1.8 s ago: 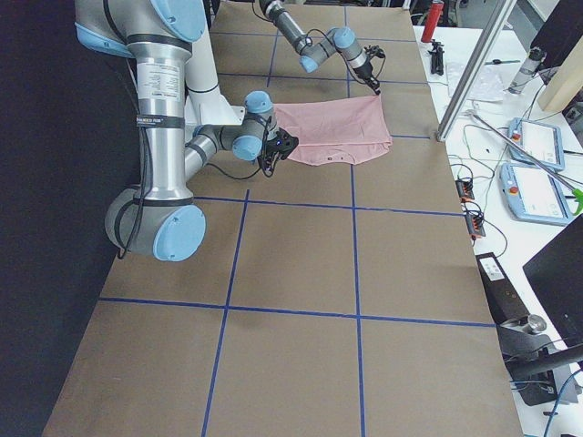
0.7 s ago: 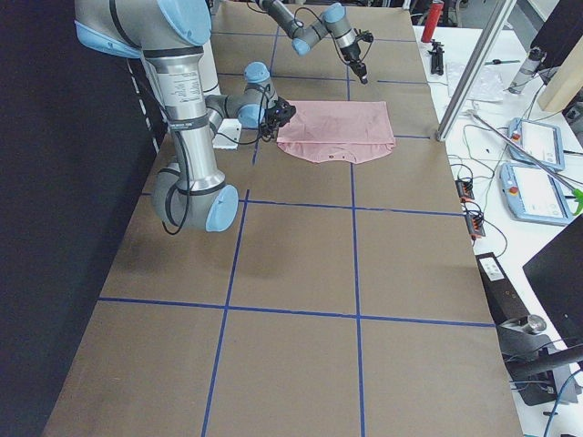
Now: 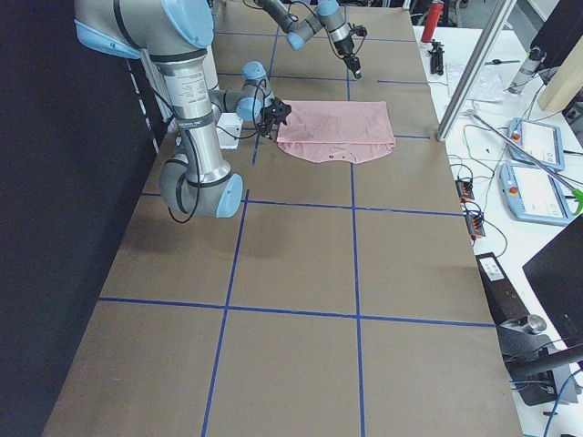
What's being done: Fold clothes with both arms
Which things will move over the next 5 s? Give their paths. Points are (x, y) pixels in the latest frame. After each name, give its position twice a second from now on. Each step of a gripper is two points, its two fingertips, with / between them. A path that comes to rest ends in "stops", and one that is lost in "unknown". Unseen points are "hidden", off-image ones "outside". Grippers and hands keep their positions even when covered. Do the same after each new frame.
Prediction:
robot's left gripper: (358, 79)/(360, 80) (356, 79)/(358, 80) (356, 79)/(357, 80) (355, 79)/(357, 80) (355, 80)/(357, 80) (355, 80)/(357, 80) (354, 79)/(357, 80) (354, 79)/(356, 80) (348, 82)/(350, 82) (311, 88)/(314, 89) (287, 97)/(291, 99)
robot's right gripper: (285, 126)/(272, 139) (286, 133)/(273, 144) (287, 135)/(275, 146) (288, 136)/(277, 146) (289, 136)/(279, 146) (289, 138)/(279, 148) (288, 139)/(279, 148) (283, 143)/(281, 145) (281, 140)/(281, 140) stops

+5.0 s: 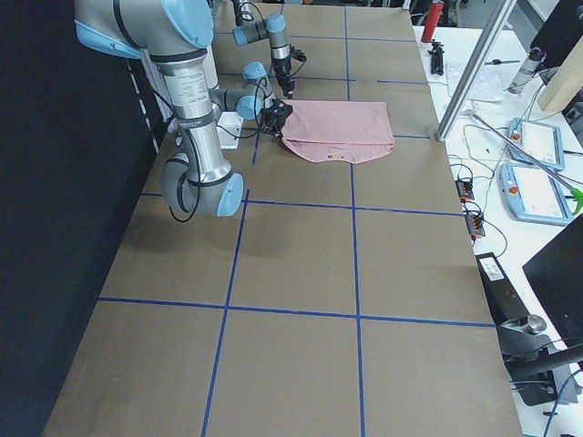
pink shirt: (336, 130) (336, 130) (336, 130) (336, 130) (335, 130) (327, 132) (319, 134) (324, 135) (330, 136) (334, 136) (335, 134)
robot's left gripper: (287, 97)/(291, 100) (281, 100)/(285, 103) (280, 101)/(283, 104) (280, 102)/(283, 104) (281, 102)/(281, 102) (269, 86)/(269, 86) (282, 80)/(282, 80) (314, 84)/(314, 84) (334, 88)/(334, 88) (359, 96)/(360, 96) (362, 93)/(366, 95)
robot's right gripper: (281, 138)/(281, 138) (281, 138)/(281, 138) (281, 138)/(281, 138) (281, 138)/(281, 138) (281, 137)/(281, 137) (264, 128)/(264, 128) (286, 122)/(286, 122) (326, 123)/(325, 123) (344, 129)/(344, 130) (364, 142)/(363, 144) (384, 141)/(378, 155)

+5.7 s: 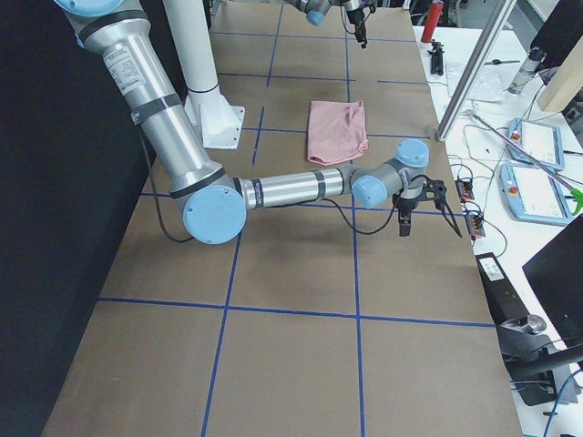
robot's left gripper: (366, 45)/(365, 49) outside outside outside outside outside outside/(321, 1) outside/(323, 2) outside/(323, 2) outside/(324, 3) (331, 0)/(327, 5)
robot's right gripper: (402, 212)/(403, 235) (401, 247)/(408, 277) (349, 248)/(355, 279) (334, 254)/(340, 284) (328, 258)/(333, 287) (324, 258)/(330, 288) (317, 259)/(322, 290) (308, 263)/(312, 293) (314, 259)/(319, 289) (318, 259)/(324, 289) (315, 260)/(319, 291)

